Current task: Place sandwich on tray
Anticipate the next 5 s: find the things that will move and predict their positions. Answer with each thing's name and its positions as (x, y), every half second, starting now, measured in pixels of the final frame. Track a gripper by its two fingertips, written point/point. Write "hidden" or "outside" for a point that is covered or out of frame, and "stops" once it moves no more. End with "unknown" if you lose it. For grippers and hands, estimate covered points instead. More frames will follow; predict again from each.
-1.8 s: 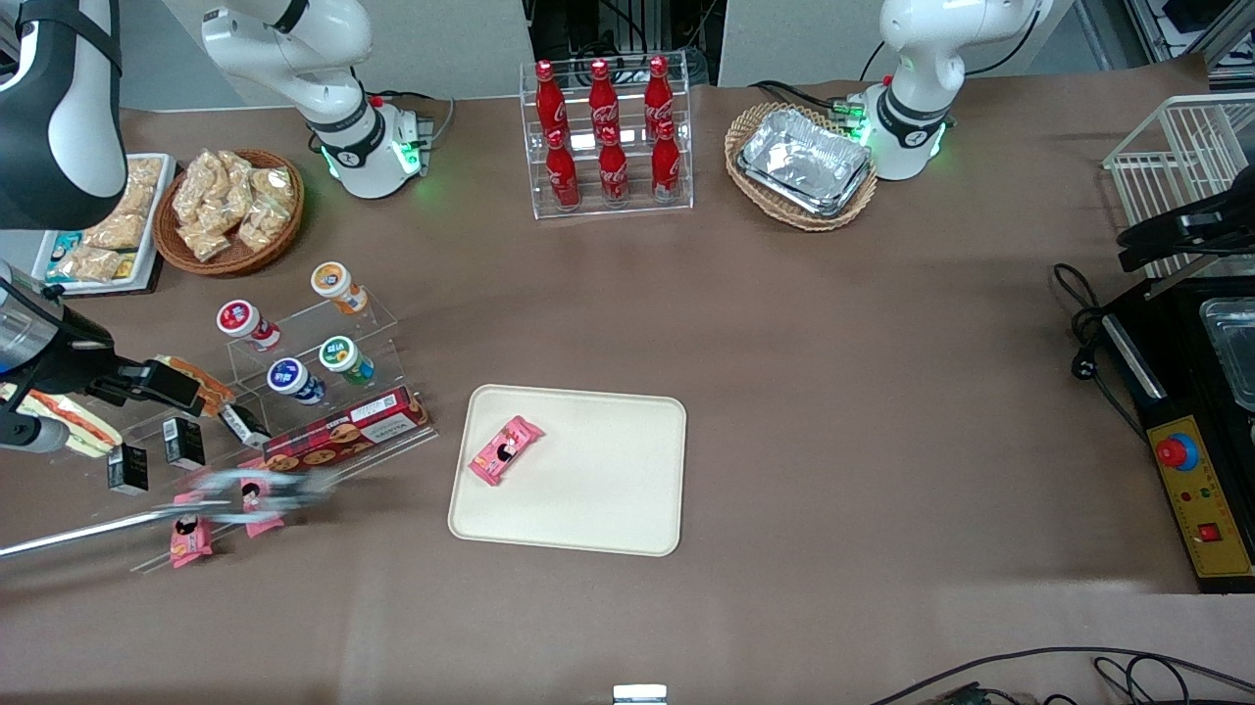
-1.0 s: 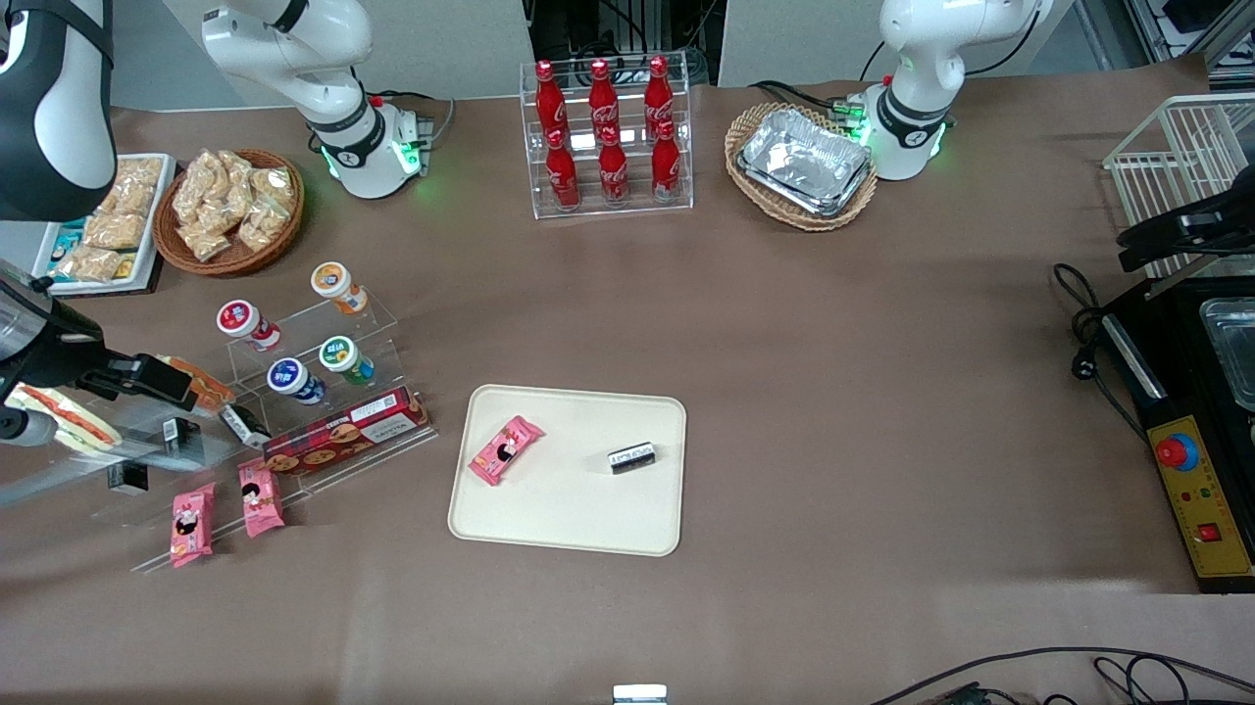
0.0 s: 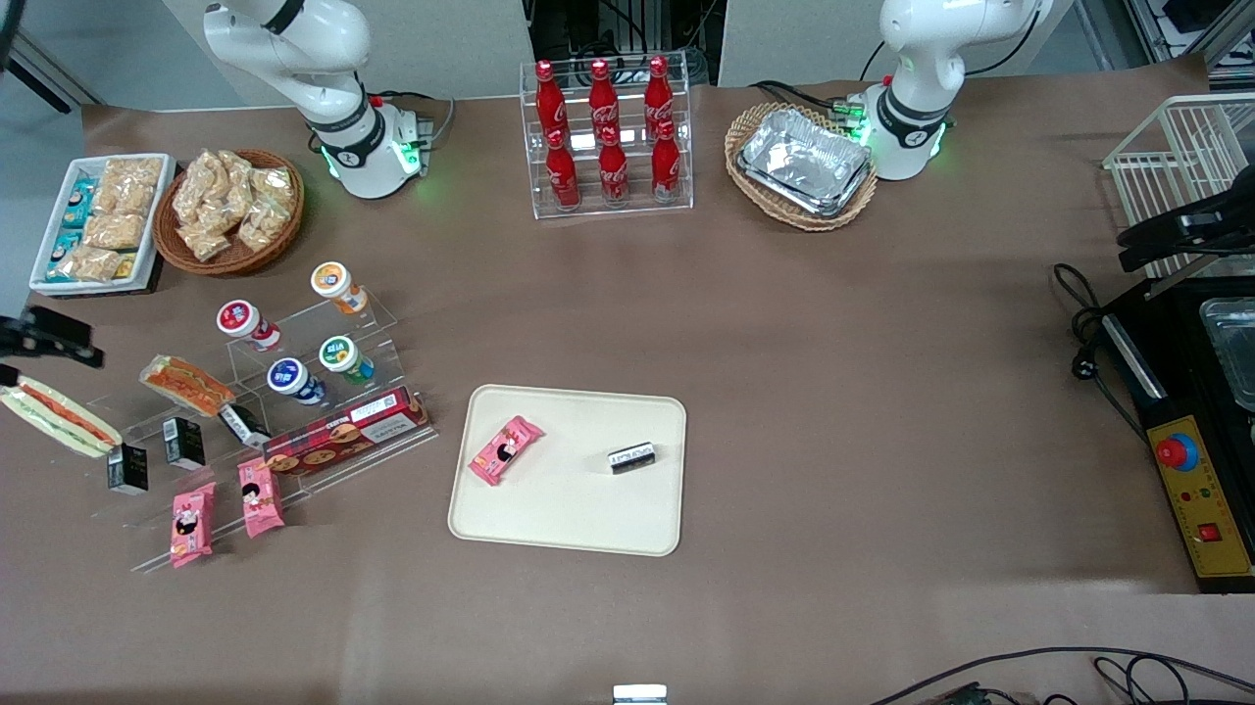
triangular sandwich: (59, 417) (59, 417) (59, 417) (59, 417) (59, 417) (59, 417) (59, 417) (59, 417) (57, 417) (54, 417) (33, 422)
gripper: (25, 378)/(103, 363) outside/(17, 319) outside/(3, 307) outside/(18, 320) outside/(19, 328) outside/(29, 346) outside/(40, 357) outside/(54, 371) (16, 424)/(73, 382) (37, 418)/(64, 398) (2, 420)/(21, 407)

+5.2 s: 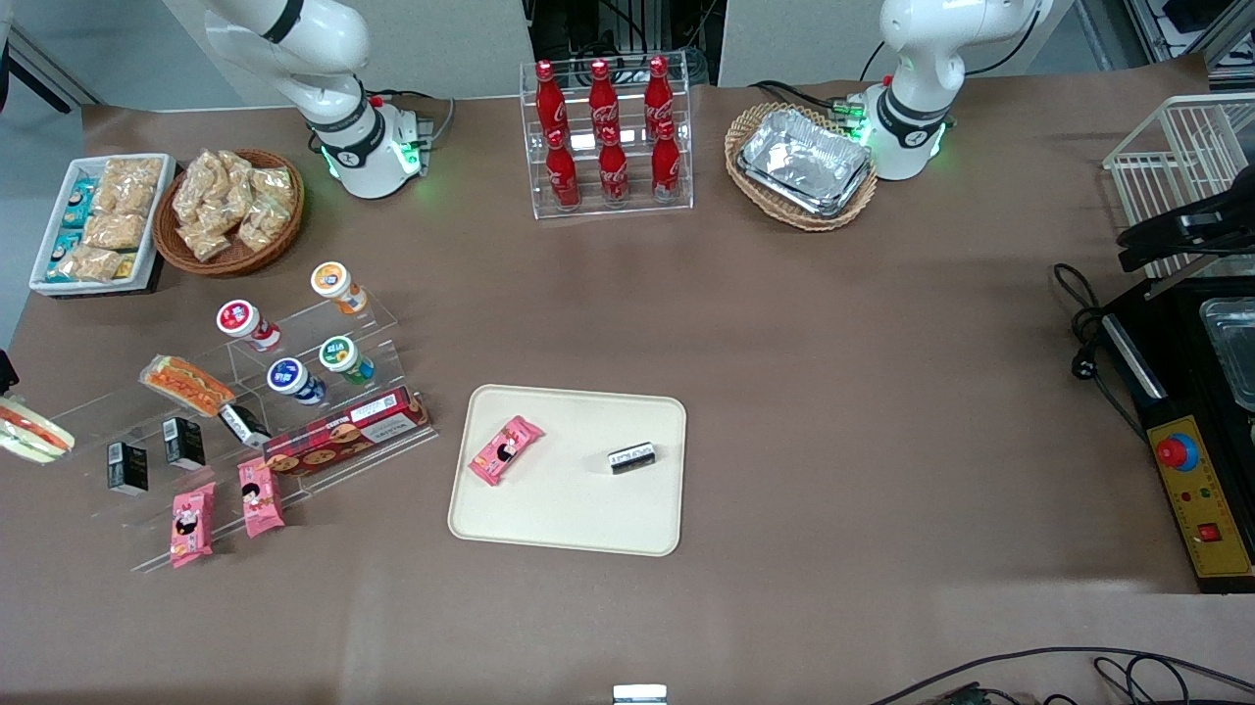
triangular sandwich: (16, 427) (40, 447) (152, 478) (341, 500) (517, 514) (551, 514) (559, 505) stops
gripper: outside/(8, 410) (12, 445)/(31, 430) (102, 478)/(121, 461) (307, 497)/(322, 481) (487, 509)/(499, 494) (519, 514)/(528, 500) (531, 510)/(544, 488) (524, 523)/(553, 477) (519, 527)/(552, 479) (478, 507)/(522, 454) (350, 452)/(419, 409)

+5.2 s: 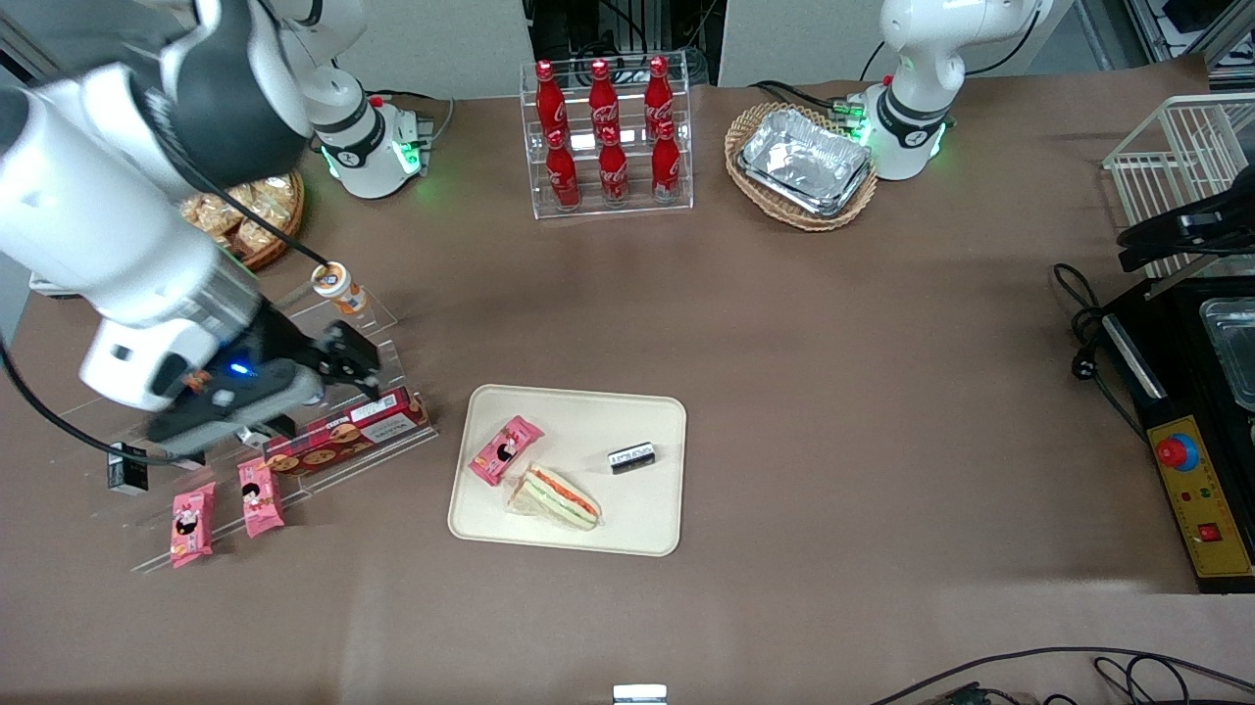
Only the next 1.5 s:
gripper: (303, 434)/(379, 399) (204, 350)/(280, 342) (125, 302)/(206, 312) (60, 298)/(145, 312)

